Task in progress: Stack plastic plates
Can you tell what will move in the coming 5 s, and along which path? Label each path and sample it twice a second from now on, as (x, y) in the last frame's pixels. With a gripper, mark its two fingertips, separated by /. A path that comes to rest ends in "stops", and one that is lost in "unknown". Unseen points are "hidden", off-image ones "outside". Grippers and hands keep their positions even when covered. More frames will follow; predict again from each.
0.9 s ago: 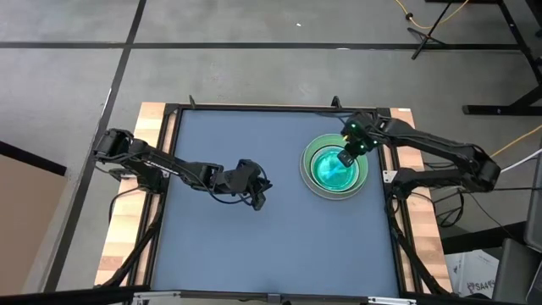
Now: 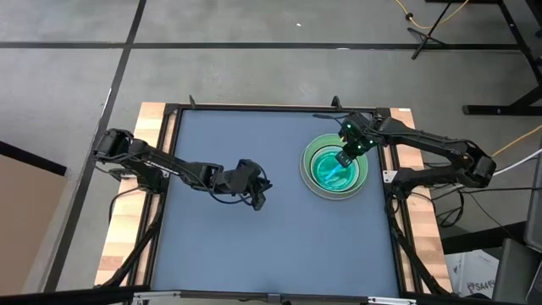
robot's left gripper: (270, 182)/(272, 185) (270, 182)/(272, 185) (270, 182)/(272, 185) (273, 182)/(274, 185) (282, 182)/(282, 182) (278, 181)/(278, 181) (247, 170)/(247, 170) (219, 151)/(219, 151) (196, 138)/(196, 138) (176, 131)/(176, 131) (175, 134)/(175, 134)
robot's right gripper: (343, 155)/(343, 155) (341, 156)/(344, 153) (345, 150)/(349, 147) (341, 153)/(345, 150) (312, 153)/(312, 152) (303, 166)/(303, 166) (320, 153)/(320, 153) (350, 142)/(350, 142) (377, 140)/(377, 140) (399, 143)/(399, 143) (405, 149)/(405, 149)

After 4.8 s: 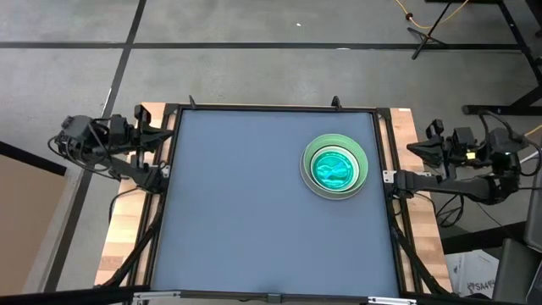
robot's left gripper: (173, 132)/(173, 132) (184, 141)/(184, 141) (199, 158)/(199, 158) (208, 161)/(208, 161) (212, 159)/(212, 159) (217, 163)/(217, 163) (208, 159)/(208, 159) (210, 162)/(210, 162) (212, 164)/(212, 164) stops
robot's right gripper: (406, 146)/(406, 146) (395, 155)/(395, 155) (368, 167)/(368, 167) (353, 172)/(353, 172) (344, 176)/(344, 176) stops

